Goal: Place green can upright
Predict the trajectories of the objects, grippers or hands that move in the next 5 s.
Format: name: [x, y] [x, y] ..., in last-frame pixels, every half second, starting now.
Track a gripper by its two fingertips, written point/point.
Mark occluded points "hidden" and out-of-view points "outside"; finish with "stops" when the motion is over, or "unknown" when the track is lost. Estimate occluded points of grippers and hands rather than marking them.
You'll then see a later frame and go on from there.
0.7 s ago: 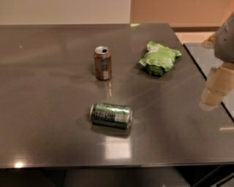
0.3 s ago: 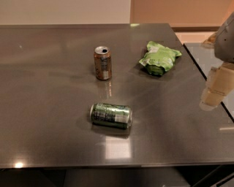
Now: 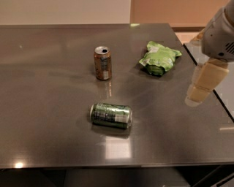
green can: [111, 116] [111, 116] [111, 116] [111, 116] [111, 116] [111, 116] [111, 116] [111, 116] [112, 116] [115, 113] [122, 104]
robot gripper: [192, 103]/[192, 43] [162, 104]/[165, 43] [135, 113]/[140, 54] [110, 126]/[116, 70] [100, 134]/[105, 79] [97, 138]/[103, 84] [97, 139]/[104, 88] [98, 138]/[104, 93] [99, 131]/[104, 102] [102, 123]/[107, 104] [109, 111]/[114, 91]

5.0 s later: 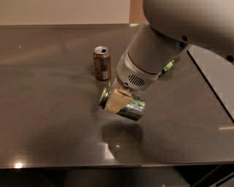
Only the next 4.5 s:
green can: [122, 104] [127, 94] [126, 90] [121, 89] [121, 92] [123, 96] [126, 98] [128, 99] [132, 101] [136, 104]
robot gripper: [109, 111]/[114, 91] [115, 99]/[120, 78] [116, 94]/[121, 73] [115, 92]/[120, 70] [117, 95]/[122, 74] [120, 99]/[126, 79] [124, 101]/[129, 82] [125, 102]/[131, 83] [128, 113]/[135, 78] [131, 124]/[139, 74]

